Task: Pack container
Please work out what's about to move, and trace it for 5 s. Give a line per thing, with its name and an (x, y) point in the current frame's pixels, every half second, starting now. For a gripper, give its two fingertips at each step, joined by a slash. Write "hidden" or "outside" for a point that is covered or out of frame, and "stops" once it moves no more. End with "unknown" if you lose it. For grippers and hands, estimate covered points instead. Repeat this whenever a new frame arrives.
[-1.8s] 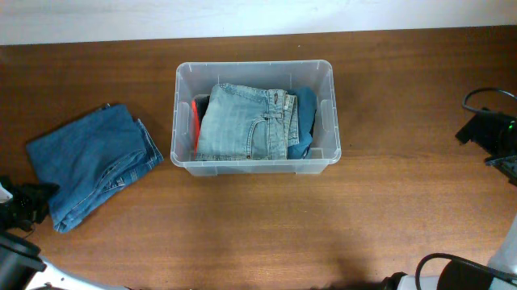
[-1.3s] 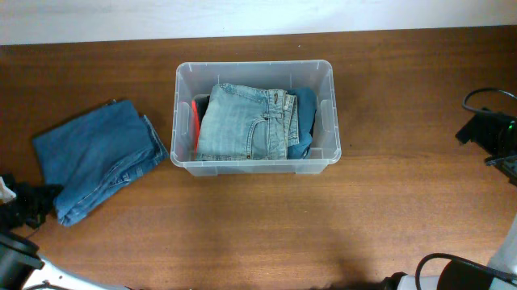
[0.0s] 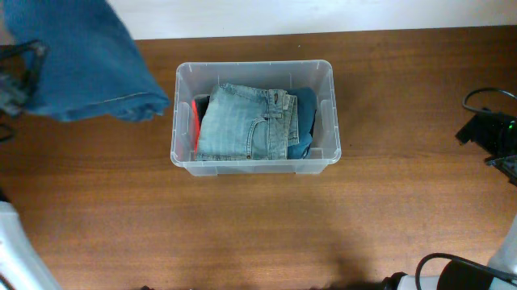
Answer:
folded dark blue jeans: (84, 60) (217, 66) (309, 69) (313, 77) (311, 85) (305, 83) (304, 78) (303, 89) (294, 100) (266, 110) (251, 117)
robot's left gripper: (39, 48)/(40, 48) (194, 31)/(195, 31) (307, 39)/(308, 39) (297, 60)/(299, 60) (294, 69)/(295, 68) (287, 60)/(288, 59) (297, 52)/(298, 51) (295, 60)/(296, 60) (262, 84)/(267, 80) (213, 92)/(219, 88) (169, 114)/(204, 96)

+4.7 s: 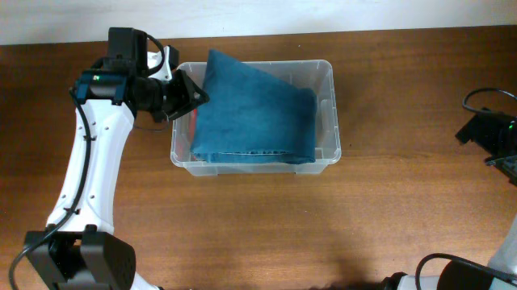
robot's left gripper: (198, 103)/(207, 97) (170, 111)/(205, 96) (237, 126)/(237, 126) (241, 145)/(241, 145) (253, 115)/(253, 115) (280, 143)/(280, 143) (282, 132)/(282, 132) (283, 123)/(283, 123) (282, 158)/(282, 158) (284, 158)/(284, 158) (292, 148)/(292, 148)

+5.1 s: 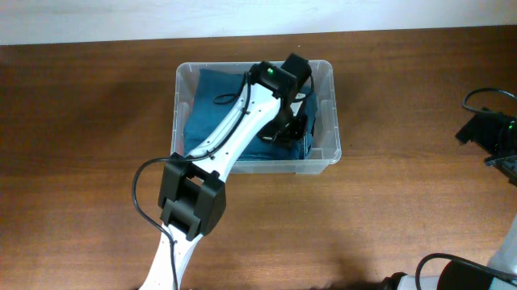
robot's left gripper: (292, 146)/(292, 146) (273, 101)/(273, 101) (274, 106)/(274, 106) (210, 93)/(210, 93) (209, 101)/(209, 101) (258, 110)/(258, 110) (260, 162)/(260, 162) (261, 164)/(261, 164) (265, 156)/(265, 156) (265, 152)/(265, 152) (234, 152)/(234, 152)

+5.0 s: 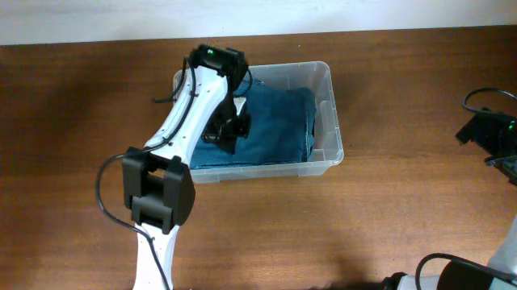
robot's left gripper: (234, 152)/(234, 152) (228, 164)/(228, 164) (221, 108)/(223, 108) (118, 167)/(145, 162) (104, 238)/(154, 221) (101, 256)/(152, 237) (135, 196)/(181, 198) (146, 187)/(188, 190) (135, 185)/(180, 189) stops

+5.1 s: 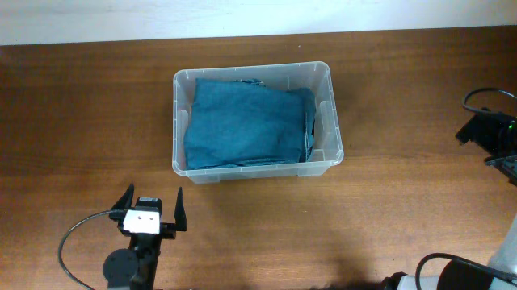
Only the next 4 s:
robot's right gripper: (462, 140)/(505, 173) (475, 151)/outside (460, 195)/(515, 234) (400, 160)/(441, 176) (376, 170)/(410, 178) (362, 174)/(403, 173) (368, 174)/(412, 174) (372, 173)/(417, 175) (372, 173)/(417, 175)

